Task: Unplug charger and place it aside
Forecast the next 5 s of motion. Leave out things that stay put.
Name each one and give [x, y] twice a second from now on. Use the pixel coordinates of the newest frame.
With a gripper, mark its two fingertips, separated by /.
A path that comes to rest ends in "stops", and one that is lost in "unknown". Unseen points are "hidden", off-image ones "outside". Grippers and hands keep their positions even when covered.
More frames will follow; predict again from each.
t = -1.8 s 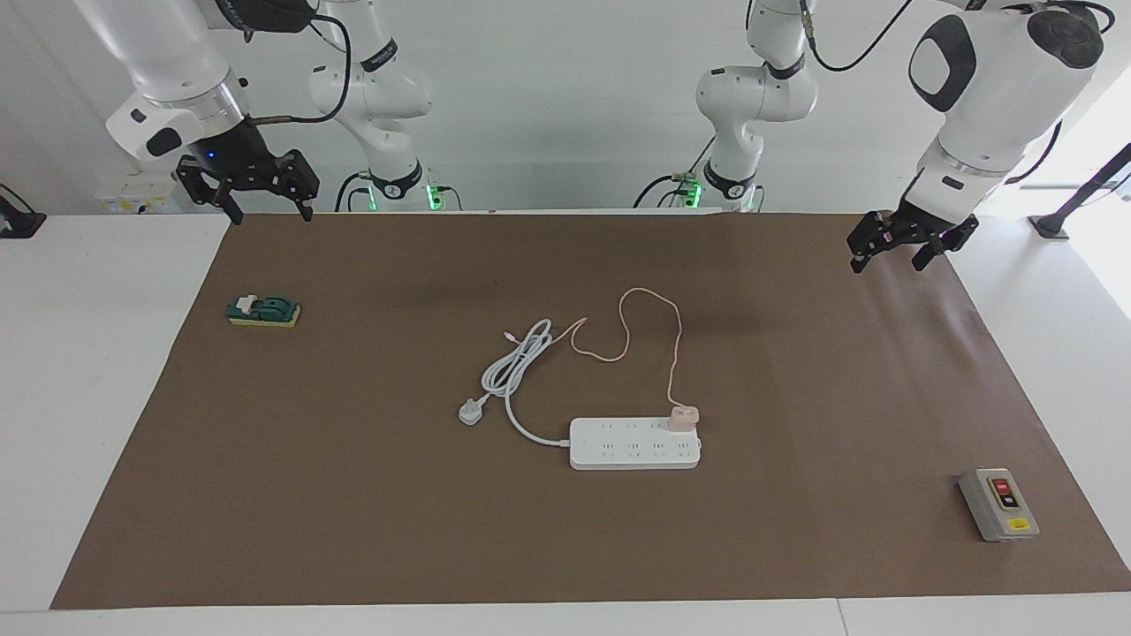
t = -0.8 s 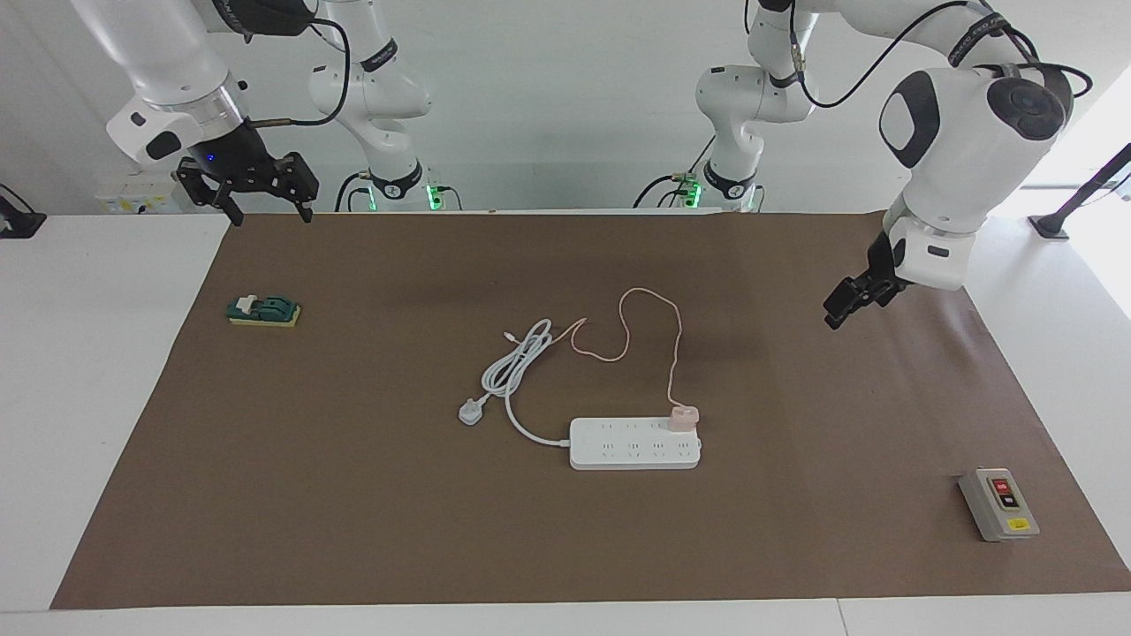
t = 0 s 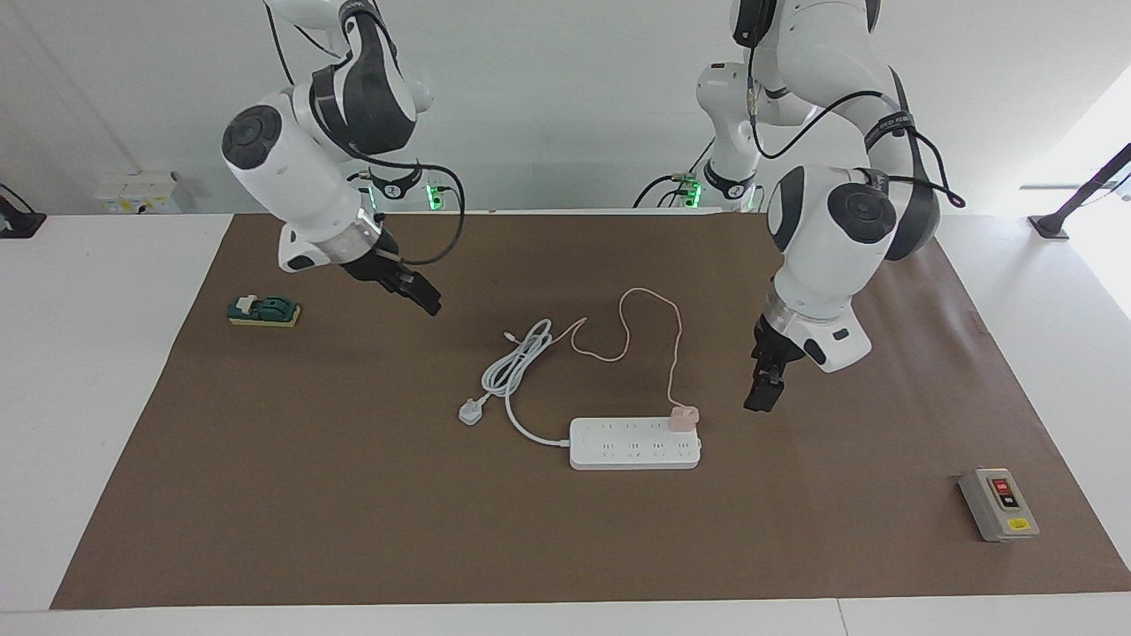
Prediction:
pink charger with cable: [684, 417] [684, 417] [684, 417] [684, 417] [684, 417] [684, 417] [684, 417] [684, 417] [684, 417] [689, 412] [702, 396]
robot's left gripper: [754, 406]/[759, 360] [697, 421]/[697, 374] [696, 434]/[693, 387] [695, 442]/[691, 395] [694, 445]/[689, 399] [689, 436]/[686, 411] [687, 431]/[686, 416] [687, 431]/[686, 416] [688, 431]/[686, 416] [688, 430]/[686, 415] [715, 404]/[714, 388]
robot's right gripper: [397, 289]/[435, 310] [512, 332]/[530, 371] [570, 371]/[577, 417] [588, 409]/[594, 458] [595, 411]/[605, 459] [594, 412]/[606, 458] [589, 417]/[602, 463] stops

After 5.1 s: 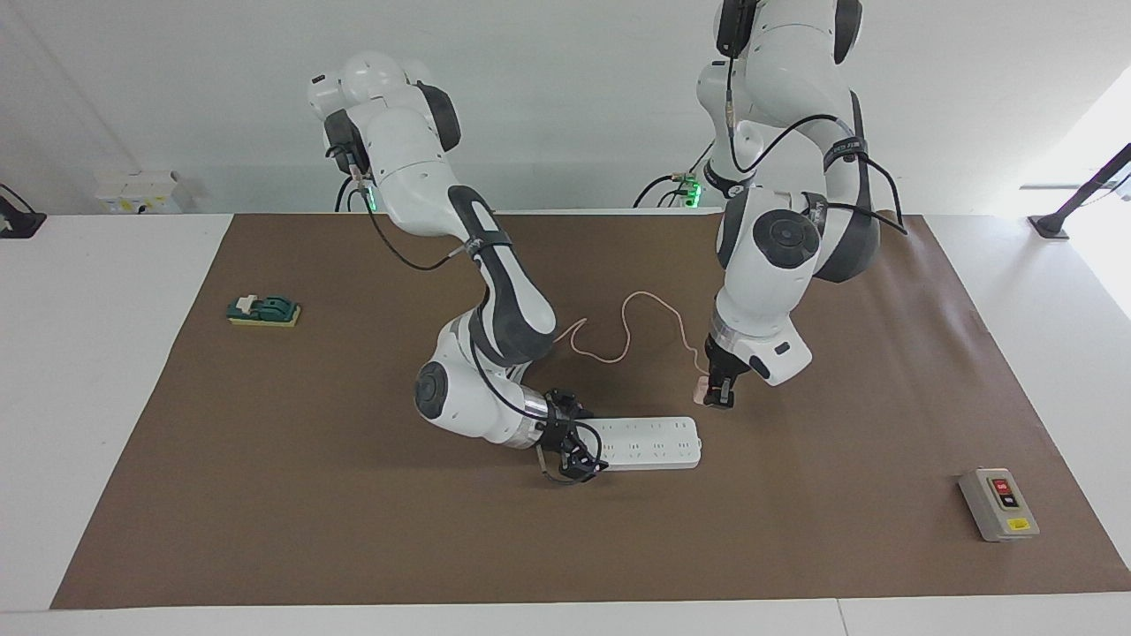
pink charger with cable: [707, 390] [760, 371] [834, 345] [825, 357] [829, 357] [840, 346] [846, 339] stops
robot's left gripper: [713, 403]/[714, 387] [756, 377]/[767, 366] [825, 347]/[840, 343] [821, 358]/[834, 356] [825, 358]/[838, 355] [869, 341]/[903, 334] [924, 318]/[968, 311] [894, 279]/[942, 272] [867, 260]/[924, 254] stops
robot's right gripper: [590, 421]/[603, 465] [591, 421]/[604, 466] [595, 422]/[609, 466] [596, 418]/[609, 463] [566, 409]/[577, 457] [504, 368]/[518, 417] [412, 321]/[443, 358] [300, 303]/[353, 314] [225, 258]/[289, 256] [222, 220]/[288, 218] [216, 223]/[283, 222]

